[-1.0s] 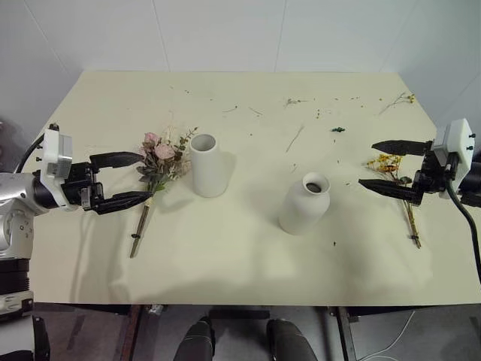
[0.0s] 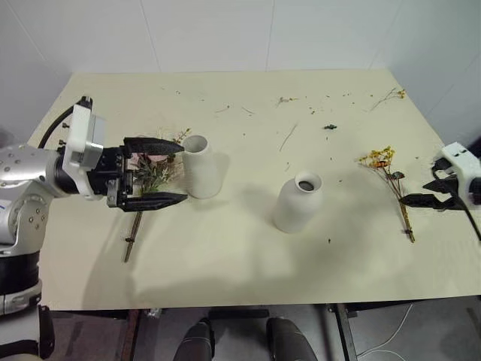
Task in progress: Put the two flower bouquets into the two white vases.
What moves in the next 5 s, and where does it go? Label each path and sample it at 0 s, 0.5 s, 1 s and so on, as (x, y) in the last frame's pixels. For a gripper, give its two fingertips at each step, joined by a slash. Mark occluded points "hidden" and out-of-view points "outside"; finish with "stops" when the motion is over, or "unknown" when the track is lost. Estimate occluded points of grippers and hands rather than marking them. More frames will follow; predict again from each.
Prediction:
yellow flower bouquet: (392, 184) (392, 184) (380, 145) (384, 41) (364, 66) (311, 143) (314, 152) stops
pink rose bouquet: (159, 173) (159, 173) (159, 173) (159, 173) (159, 173) (159, 173) (159, 173) (159, 173) (159, 173) (140, 110) (116, 32)
left gripper: (185, 149)/(188, 196) (174, 150)/(181, 199) (177, 147)/(185, 193) (186, 145)/(193, 183) (185, 144)/(192, 181) (181, 141)/(189, 180) (130, 147)/(149, 172) (148, 178)/(160, 192) (167, 210)/(172, 211) (155, 156)/(159, 158) (143, 91)/(147, 92)
right gripper: (422, 187)/(398, 200) (390, 198)/(386, 201) (388, 160)/(385, 162) (367, 73)/(362, 77) (340, 107)/(336, 111) (328, 143)/(313, 155) (386, 120)/(363, 150) (376, 135)/(362, 175) (366, 151)/(362, 200) (359, 156)/(354, 203) (354, 159)/(348, 203)

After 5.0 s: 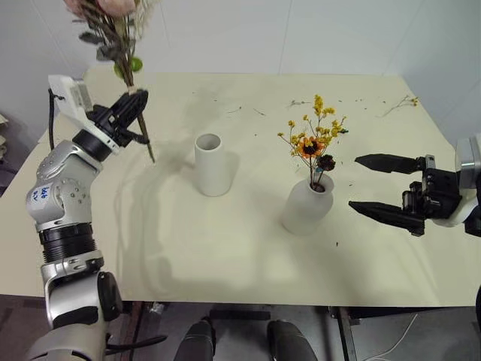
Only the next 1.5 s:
pink rose bouquet: (116, 32) (141, 21) (171, 27) (180, 80)
left gripper: (143, 91)/(147, 92) (173, 74)/(178, 77) (201, 84)/(206, 87) (181, 113)/(209, 128)
right gripper: (354, 159)/(348, 203) (351, 156)/(341, 196) (347, 154)/(334, 194) (346, 156)/(332, 194)

